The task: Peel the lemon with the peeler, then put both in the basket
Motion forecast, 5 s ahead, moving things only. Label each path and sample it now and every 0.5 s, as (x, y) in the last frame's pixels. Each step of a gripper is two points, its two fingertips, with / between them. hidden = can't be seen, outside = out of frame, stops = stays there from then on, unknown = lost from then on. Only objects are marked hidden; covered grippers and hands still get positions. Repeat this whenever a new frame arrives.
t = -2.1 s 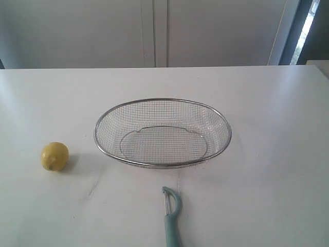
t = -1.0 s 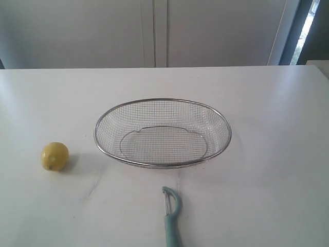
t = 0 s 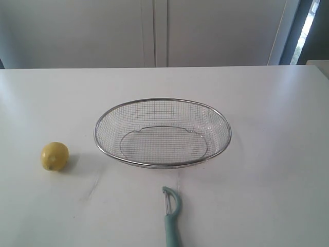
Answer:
robot's right gripper: outside outside outside outside outside outside outside outside outside (310, 212)/(310, 212) (221, 211)/(221, 211)

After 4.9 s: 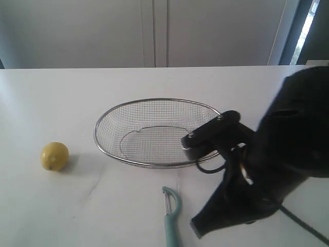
teal peeler: (172, 221) (172, 221) hidden hidden hidden hidden hidden hidden (199, 171) (250, 118) (261, 117)
robot's right gripper: (239, 214)/(239, 214) (171, 223)/(171, 223) (151, 239)/(174, 232) outside/(180, 240) (155, 244)/(177, 237) outside/(183, 245) outside/(181, 246) outside (158, 213)/(175, 206) (263, 115)/(280, 108) (258, 138)/(271, 134)

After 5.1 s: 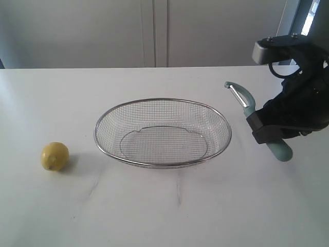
robot's left gripper: outside outside outside outside outside outside outside outside (49, 142)/(51, 142) (35, 144)/(73, 145) (40, 148)/(77, 149)

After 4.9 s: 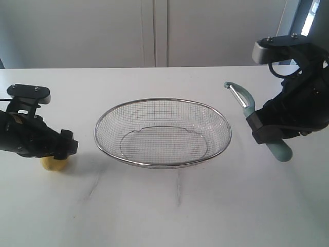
yellow lemon: (55, 156) (55, 156) (55, 156) (55, 160) (45, 154) (40, 135) (65, 121) (78, 116) (84, 116) (89, 117) (93, 118)
teal peeler: (259, 121) (259, 121) (259, 121) (259, 121) (259, 121) (257, 115) (253, 99) (218, 113) (161, 149) (124, 168) (123, 158)
robot's left gripper: (39, 146)/(77, 148) (43, 155)/(79, 157) (43, 157)/(79, 159) (47, 157)/(75, 160) (36, 148)/(66, 151) (9, 120)/(43, 126) (47, 99)/(76, 118) (81, 105)/(103, 136) (81, 104)/(103, 134) (80, 101)/(106, 125) (84, 107)/(110, 130)
robot's right gripper: (256, 139)/(269, 135) (256, 139)/(269, 135) (256, 139)/(269, 135) (256, 139)/(269, 135) (256, 139)/(269, 135) (256, 139)/(269, 135) (251, 123)/(265, 120) (218, 135)/(230, 134) (145, 178)/(154, 178) (111, 177)/(119, 181) (111, 177)/(119, 181)

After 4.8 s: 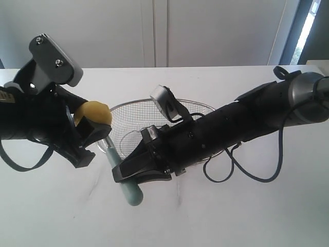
yellow lemon: (93, 118) (93, 118) (93, 118) (93, 118) (93, 118) (93, 119) (95, 121) (101, 125) (105, 128) stops
teal peeler: (119, 165) (130, 149) (156, 118) (168, 123) (145, 157) (128, 171) (127, 171) (126, 171) (126, 169) (133, 159) (155, 123)
robot's left gripper: (84, 107)/(110, 130) (84, 107)/(110, 130) (84, 107)/(110, 130) (84, 107)/(110, 130) (85, 107)/(110, 130) (84, 109)/(111, 129) (86, 113)/(112, 133) (91, 114)/(117, 134) (97, 120)/(123, 142) stops
robot's right gripper: (111, 177)/(119, 181) (121, 163)/(128, 168) (143, 131)/(149, 138) (173, 130)/(179, 136) (132, 174)/(141, 178) (120, 185)/(129, 188) (119, 184)/(128, 187) (119, 184)/(128, 187) (119, 184)/(128, 188) (127, 172)/(136, 177) (140, 137)/(147, 143)

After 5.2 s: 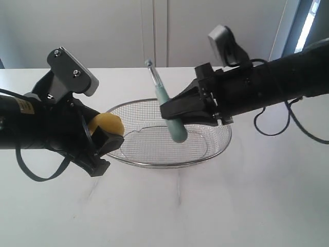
teal peeler: (166, 102) (140, 159) (129, 177) (132, 168) (137, 154) (155, 122) (180, 105) (158, 141) (124, 181) (121, 184) (131, 167)
robot's right gripper: (158, 114)/(165, 120) (146, 173)/(156, 175) (119, 196)/(129, 198) (125, 186)/(134, 189) (130, 170)/(138, 175) (150, 125)/(157, 132) (177, 116)/(185, 121) (149, 156)/(157, 160) (118, 196)/(127, 198) (114, 199)/(124, 201) (123, 181)/(132, 184)

